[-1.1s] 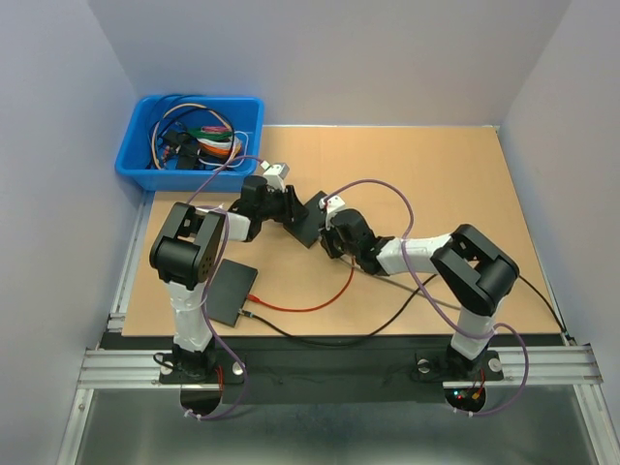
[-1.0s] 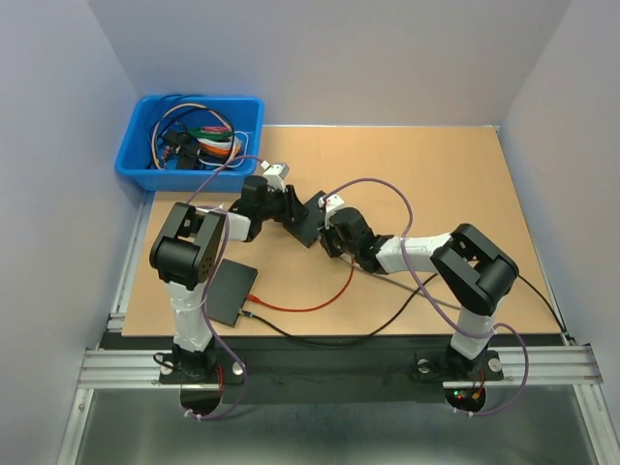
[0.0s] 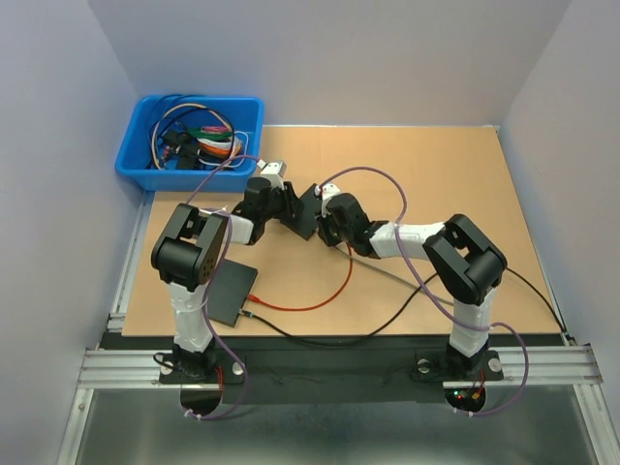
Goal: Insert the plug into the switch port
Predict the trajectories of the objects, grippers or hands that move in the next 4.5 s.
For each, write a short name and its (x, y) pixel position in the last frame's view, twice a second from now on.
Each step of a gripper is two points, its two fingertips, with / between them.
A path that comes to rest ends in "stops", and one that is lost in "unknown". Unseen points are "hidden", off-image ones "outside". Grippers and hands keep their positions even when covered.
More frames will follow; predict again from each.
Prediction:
black network switch: (304, 211) (305, 209) (306, 206) (317, 211) (331, 221) (326, 224) stops
gray ethernet cable: (395, 277) (397, 271) (399, 264) (409, 260) (422, 267) (417, 268) stops
robot's left gripper: (295, 205)/(303, 205) (290, 201)/(299, 201) (289, 200)/(298, 200) (312, 211)/(320, 212) (318, 217)/(326, 218) (307, 217)/(320, 218) (273, 207)/(291, 206) (244, 218)/(264, 214) (210, 229)/(227, 220) (201, 232)/(218, 222)
robot's right gripper: (319, 232)/(321, 231) (315, 226)/(317, 225) (313, 223)/(314, 222) (297, 172)/(297, 172) (310, 176)/(324, 171) (354, 227)/(372, 225) (354, 237)/(382, 233) (363, 246)/(389, 241) (373, 252)/(397, 247) (373, 254)/(398, 249)

